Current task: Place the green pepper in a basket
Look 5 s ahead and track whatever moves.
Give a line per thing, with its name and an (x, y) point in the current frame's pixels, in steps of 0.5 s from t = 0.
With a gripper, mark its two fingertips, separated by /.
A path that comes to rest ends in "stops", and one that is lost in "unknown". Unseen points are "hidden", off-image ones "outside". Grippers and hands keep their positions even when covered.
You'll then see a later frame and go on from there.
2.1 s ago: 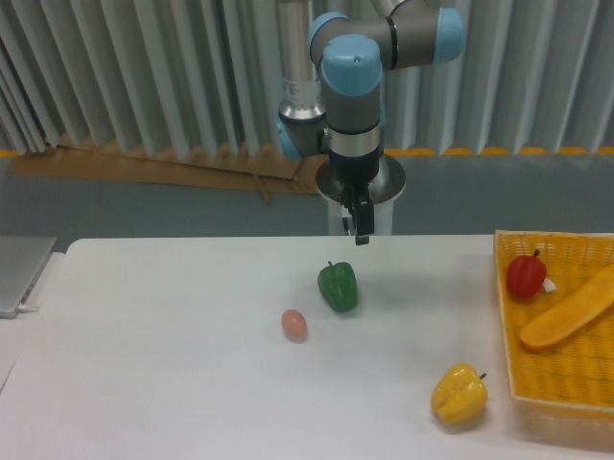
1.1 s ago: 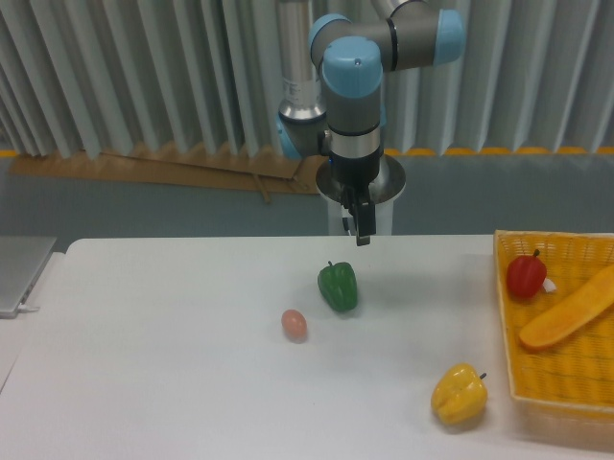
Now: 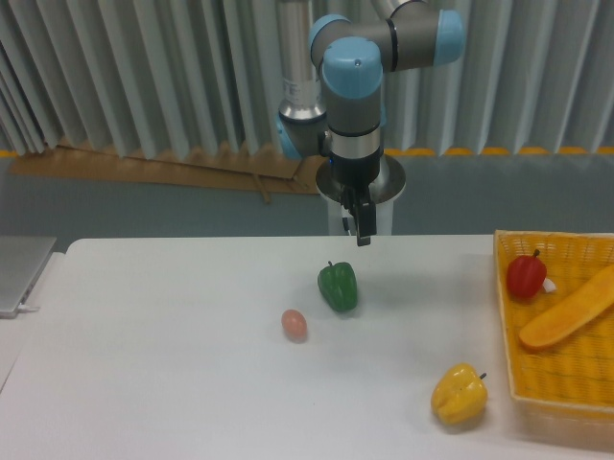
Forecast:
gripper: (363, 243)/(350, 209) (365, 243)/(350, 210) (366, 243)/(350, 210) (369, 243)/(353, 210) (369, 244)/(353, 210) (374, 243)/(360, 209) (374, 243)/(362, 209) (376, 241)/(363, 207) (377, 242)/(363, 208) (388, 240)/(358, 213) (399, 249)/(357, 230)

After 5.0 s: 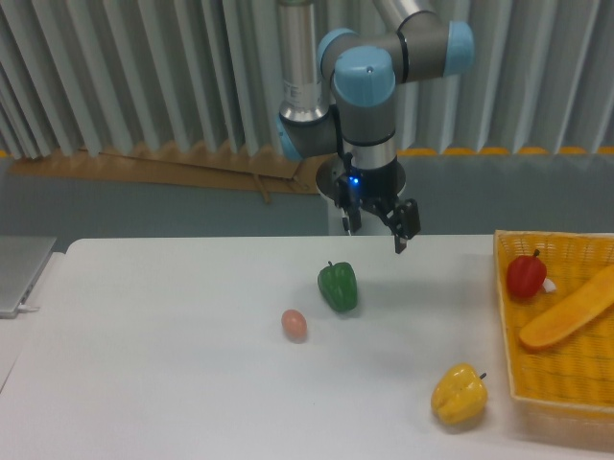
gripper: (399, 249)/(357, 230) (403, 260)/(357, 247) (406, 259)/(360, 250) (389, 263)/(345, 253) (372, 278)/(331, 267) (367, 281)/(326, 271) (381, 283)/(335, 281) (379, 278)/(334, 281) (374, 278)/(330, 282) (373, 289)/(328, 292) (369, 289)/(325, 292)

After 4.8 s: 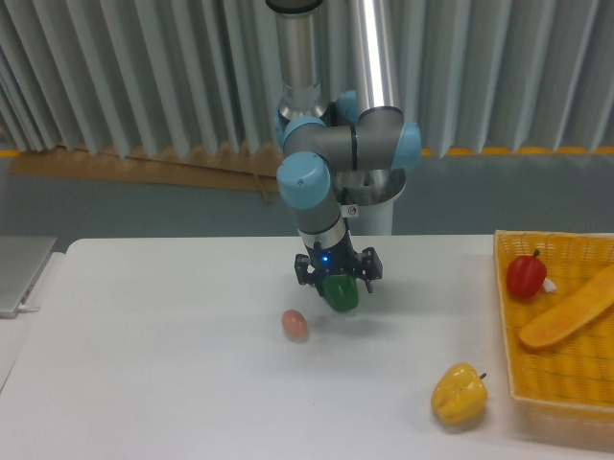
green bell pepper: (340, 287) (341, 287) (342, 286) (346, 286) (352, 286) (370, 275) (393, 262) (411, 255) (427, 250) (462, 249) (504, 251)
gripper: (369, 289)/(325, 293) (369, 286)/(326, 289) (369, 285)/(326, 288) (366, 287)/(331, 290) (366, 289)/(341, 291) (386, 276)/(361, 278) (408, 264)/(382, 262) (425, 257)/(400, 249) (442, 258)/(416, 247) (476, 253)/(453, 239) (521, 259)/(499, 243)

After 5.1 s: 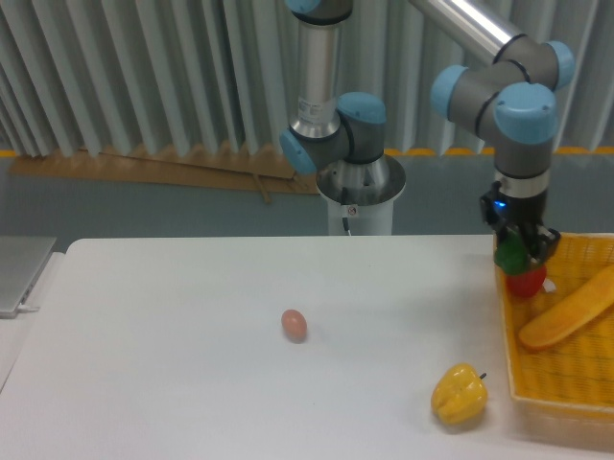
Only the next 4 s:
green bell pepper: (513, 252) (545, 277) (561, 304) (575, 325) (586, 340) (592, 347) (593, 353) stops
gripper: (527, 263)/(505, 246) (561, 287)/(538, 270) (577, 317)/(553, 298) (584, 329)/(553, 304) (585, 314)/(544, 283) (531, 313)/(497, 280) (460, 294)/(434, 258) (427, 257)/(403, 223) (393, 245)/(373, 210)

